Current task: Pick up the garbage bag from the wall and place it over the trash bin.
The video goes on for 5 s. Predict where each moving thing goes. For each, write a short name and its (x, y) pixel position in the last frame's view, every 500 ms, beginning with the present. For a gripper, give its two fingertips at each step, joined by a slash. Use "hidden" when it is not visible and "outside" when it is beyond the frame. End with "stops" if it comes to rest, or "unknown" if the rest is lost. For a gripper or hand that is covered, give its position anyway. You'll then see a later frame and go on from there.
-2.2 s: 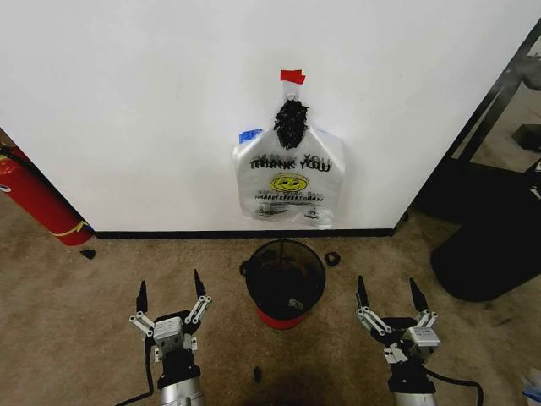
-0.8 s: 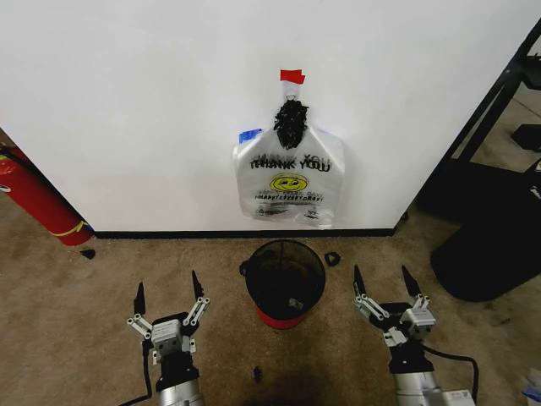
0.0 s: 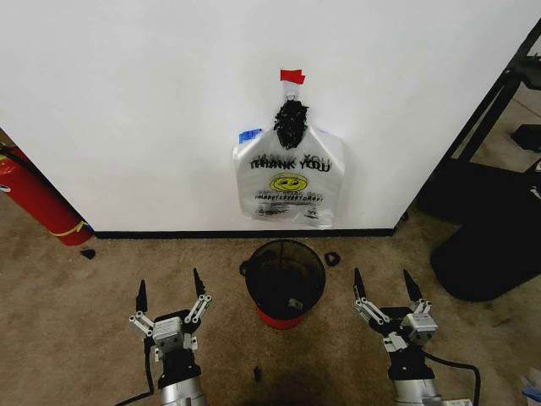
robot's left gripper: (144, 281)/(193, 270) (147, 282)/(195, 271) (150, 283)/(197, 272) (156, 282)/(203, 272) (162, 279)/(208, 271) (159, 269)/(204, 267) (153, 265)/(198, 263) (152, 265)/(197, 262) (156, 268)/(200, 264) (156, 270)/(200, 266) (156, 272)/(200, 268)
robot's right gripper: (401, 272)/(359, 272) (401, 272)/(360, 272) (393, 268)/(354, 268) (384, 258)/(347, 262) (377, 247)/(342, 252) (358, 237)/(327, 245) (346, 225)/(317, 232) (336, 207)/(309, 214) (323, 188)/(298, 193) (312, 162)/(287, 165) (302, 149)/(278, 152)

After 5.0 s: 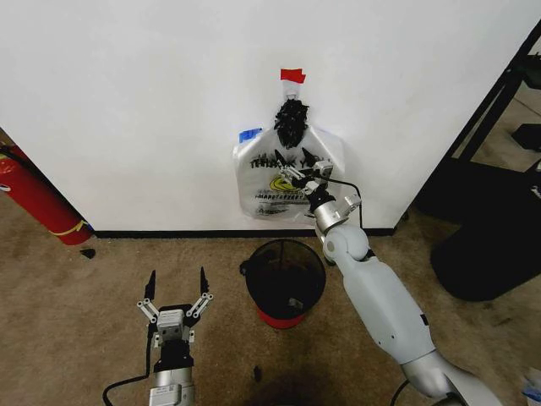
translucent smiley plastic bag: (289, 175) (289, 175) (289, 175) (289, 176) (289, 178) (291, 187) (295, 197) (297, 201) (300, 205) (303, 210) (303, 210)
robot's left gripper: (156, 272)/(200, 268) (157, 273)/(202, 269) (158, 272)/(203, 268) (160, 272)/(205, 269) (161, 270)/(205, 266) (167, 269)/(210, 266) (166, 267)/(210, 264) (168, 267)/(212, 264) stops
robot's right gripper: (302, 149)/(278, 152) (294, 142)/(281, 144) (292, 141)/(289, 141) (294, 141)/(294, 141) (295, 161)/(295, 161) (300, 188)/(300, 188) (310, 212)/(309, 212) (323, 241)/(323, 241) (330, 277)/(329, 277) (339, 298)/(339, 298) (343, 311)/(342, 311)

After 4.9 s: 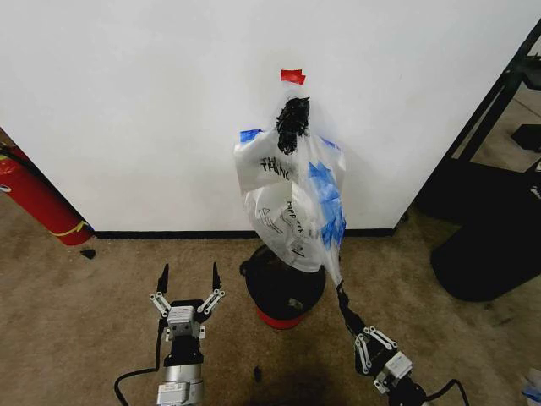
translucent smiley plastic bag: (303, 211) (303, 205) (303, 201) (304, 201) (304, 201) (307, 202) (309, 202) (309, 201) (307, 200) (305, 201) (303, 202)
robot's left gripper: (169, 266)/(213, 264) (183, 258)/(228, 259) (218, 218)/(259, 226) (257, 208)/(293, 220) (284, 205)/(317, 218) (292, 204)/(319, 214) (306, 209)/(314, 212) (309, 207)/(310, 207) (300, 198)/(300, 198) (297, 201)/(297, 201) (301, 206)/(301, 206)
robot's right gripper: (343, 309)/(343, 309) (343, 295)/(343, 296) (331, 282)/(330, 282) (333, 286)/(333, 286) (335, 285)/(335, 286) (335, 288)/(335, 288) (334, 287)/(334, 287) (336, 284)/(336, 284) (351, 280)/(341, 286) (374, 259)/(343, 273) (373, 207)/(337, 232)

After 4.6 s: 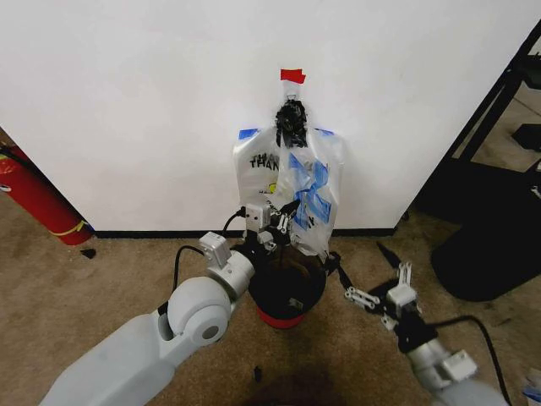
translucent smiley plastic bag: (304, 201) (303, 203) (302, 204) (301, 205) (301, 205) (300, 205) (299, 209) (301, 212) (299, 227) (298, 241) (301, 248)
robot's left gripper: (297, 202)/(297, 202) (300, 206)/(300, 206) (303, 207)/(303, 207) (298, 207)/(298, 207) (296, 207)/(296, 207) (297, 207)/(297, 207) (292, 205)/(292, 205) (273, 218)/(273, 218) (262, 232)/(262, 232) (260, 237)/(261, 237) (266, 235)/(266, 235)
robot's right gripper: (375, 247)/(340, 265) (372, 197)/(338, 223) (360, 184)/(331, 211) (337, 187)/(312, 212) (323, 192)/(309, 206) (318, 202)/(318, 203) (326, 196)/(326, 196) (343, 202)/(342, 202) (343, 212)/(343, 212) (336, 220)/(336, 220) (339, 213)/(339, 213)

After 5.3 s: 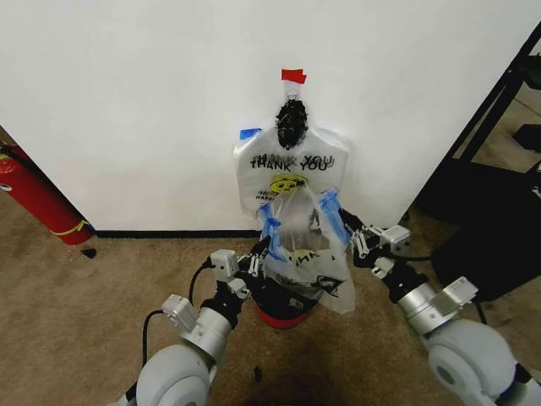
translucent smiley plastic bag: (307, 247) (303, 248) (293, 248) (289, 255) (288, 266) (288, 277) (286, 278) (287, 279) (286, 281) stops
robot's left gripper: (268, 238)/(268, 238) (262, 239)/(262, 239) (247, 238)/(247, 238) (247, 255)/(248, 255) (249, 270)/(249, 270) (246, 283)/(246, 283) (243, 289)/(243, 289) (243, 294)/(243, 294) stops
robot's right gripper: (342, 213)/(342, 213) (335, 222)/(335, 222) (329, 221)/(329, 221) (329, 252)/(329, 252) (336, 271)/(336, 271) (337, 288)/(337, 288) (335, 288)/(335, 288) (331, 289)/(331, 289) (335, 288)/(335, 288) (335, 288)/(334, 288) (328, 280)/(328, 280)

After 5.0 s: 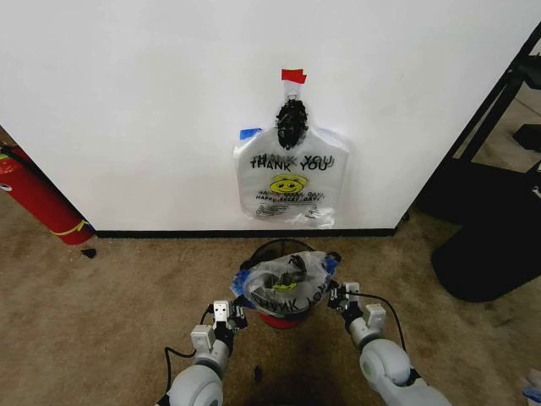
robot's left gripper: (243, 296)/(243, 296) (244, 297)/(244, 297) (235, 297)/(245, 298) (218, 309)/(247, 312) (200, 307)/(236, 312) (190, 260)/(226, 263) (200, 244)/(234, 254) (240, 227)/(265, 242) (262, 239)/(279, 253) (270, 244)/(279, 250) (273, 247)/(274, 248)
robot's right gripper: (328, 280)/(328, 280) (328, 280)/(328, 280) (335, 283)/(331, 284) (354, 283)/(334, 288) (386, 281)/(354, 285) (415, 291)/(374, 287) (401, 284)/(359, 286) (419, 280)/(375, 282) (429, 283)/(385, 283) (436, 290)/(391, 289) (435, 290)/(390, 289)

